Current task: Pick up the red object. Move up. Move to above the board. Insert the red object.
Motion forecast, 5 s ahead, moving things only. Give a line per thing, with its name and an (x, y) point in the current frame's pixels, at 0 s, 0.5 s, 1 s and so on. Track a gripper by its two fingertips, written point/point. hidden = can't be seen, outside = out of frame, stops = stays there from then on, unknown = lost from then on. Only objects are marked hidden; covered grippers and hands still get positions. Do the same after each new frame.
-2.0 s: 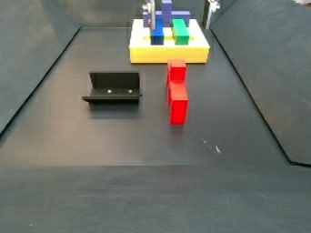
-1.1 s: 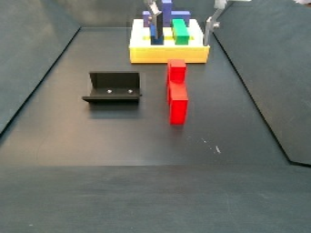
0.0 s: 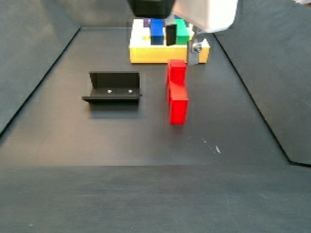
red three-pronged block: (177, 91) (177, 91) (177, 91) (177, 91) (177, 89) (177, 89) (178, 89) (185, 47) (191, 13) hidden hidden
gripper: (171, 44)/(189, 61) (173, 50)/(181, 69) (171, 60)/(175, 79) (173, 69)/(175, 77) (172, 67)/(174, 76) (171, 68)/(173, 77) (172, 68)/(175, 76) (174, 39)/(177, 47) outside outside outside

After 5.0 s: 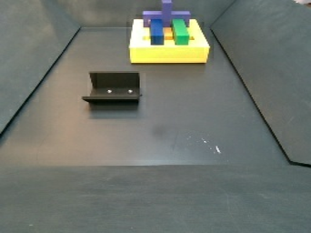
red three-pronged block: hidden hidden hidden hidden (170, 2) (169, 6) (167, 12) (167, 12) (169, 12) (167, 19) (167, 20)
gripper: outside outside outside outside outside outside (159, 1)/(172, 0) (159, 1)/(172, 0) (161, 1)/(175, 0) (159, 10)/(172, 9) (159, 11)/(172, 10)

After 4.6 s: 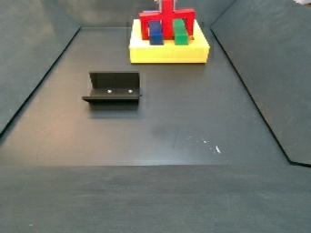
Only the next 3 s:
gripper: (159, 11)/(172, 10) (160, 11)/(172, 10) (160, 12)/(173, 11) (160, 12)/(173, 11) (162, 14)/(175, 13) (162, 14)/(174, 14) (160, 18)/(173, 18)

